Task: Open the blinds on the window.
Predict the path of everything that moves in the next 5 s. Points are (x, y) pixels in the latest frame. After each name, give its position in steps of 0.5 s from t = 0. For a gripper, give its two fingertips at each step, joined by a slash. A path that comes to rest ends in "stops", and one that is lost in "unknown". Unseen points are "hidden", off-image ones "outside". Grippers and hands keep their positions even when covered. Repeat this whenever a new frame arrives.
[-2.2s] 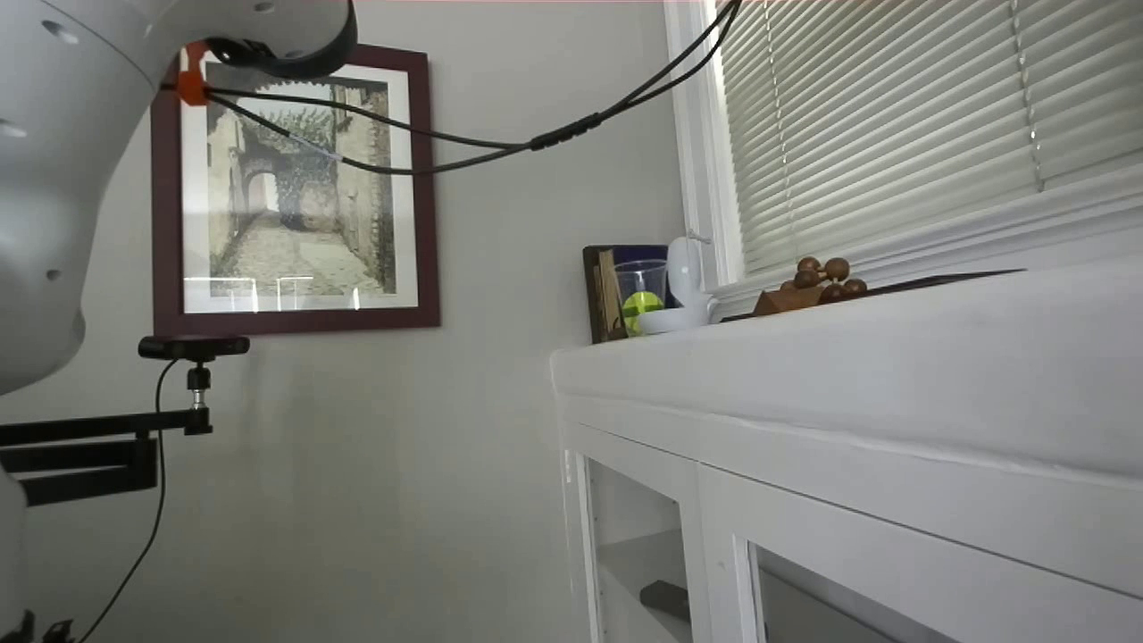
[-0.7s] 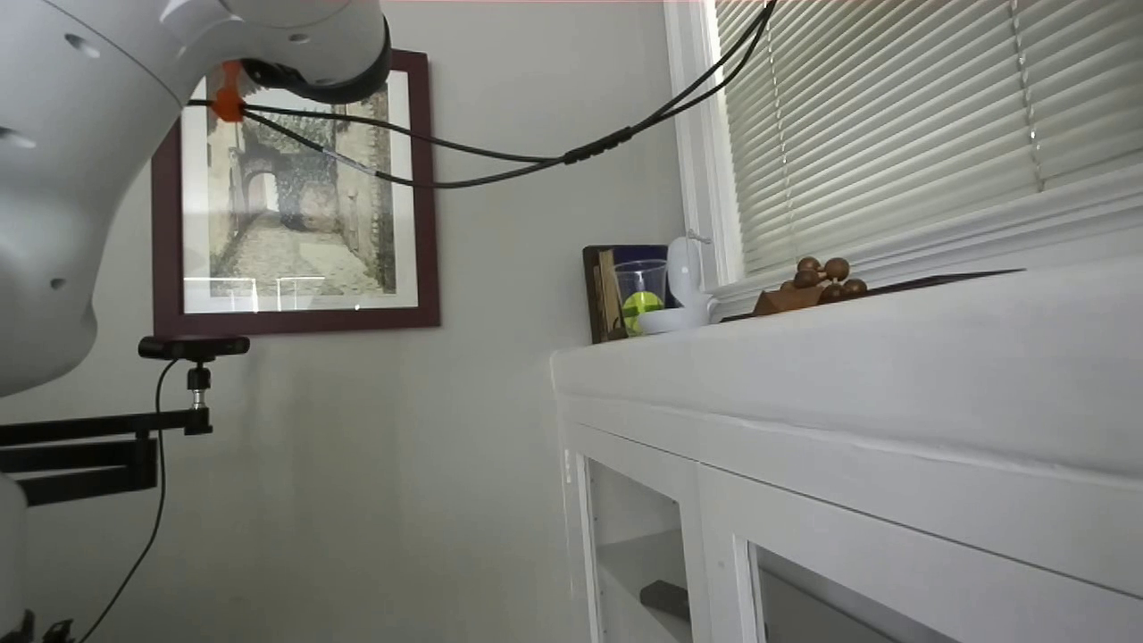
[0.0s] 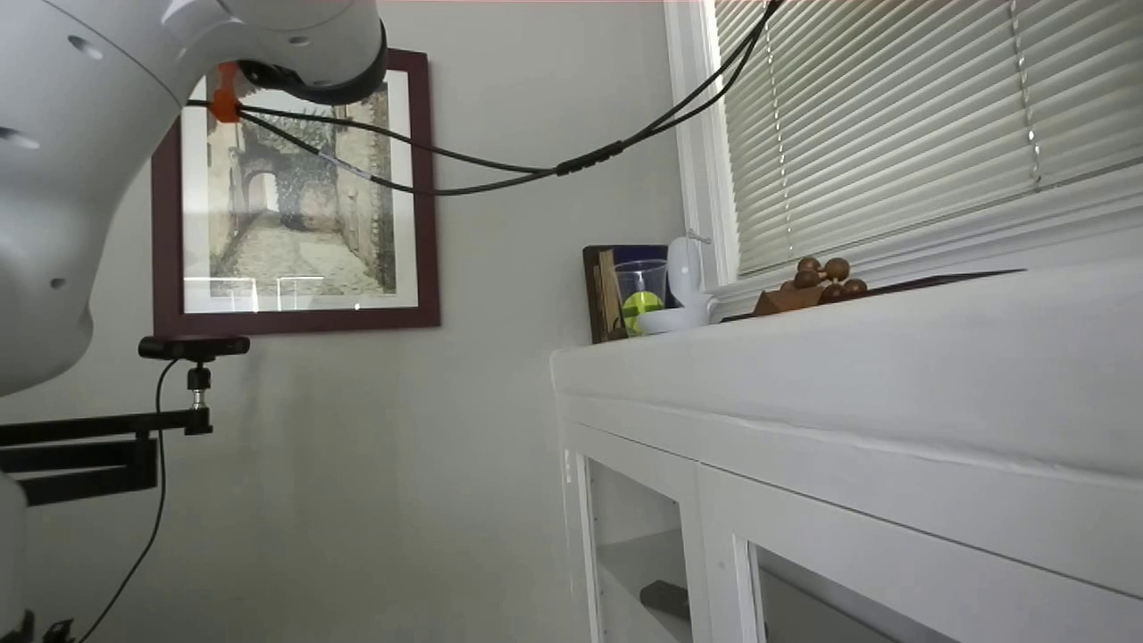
white window blinds: (898, 105) (894, 89) (857, 62) (823, 47) (803, 40) stops
pull cord with white tassels: hidden hidden (997, 52) (972, 114) (967, 156) (971, 174) (1002, 170) (1033, 167) (1053, 164) stops
gripper: outside outside (1016, 61)/(1014, 63) (987, 152)/(985, 153) (989, 204)/(987, 205) (982, 231)/(980, 231) (999, 228)/(996, 228) (1022, 218)/(1001, 226) (1063, 164)/(974, 207) (997, 64)/(893, 131) outside/(812, 54)

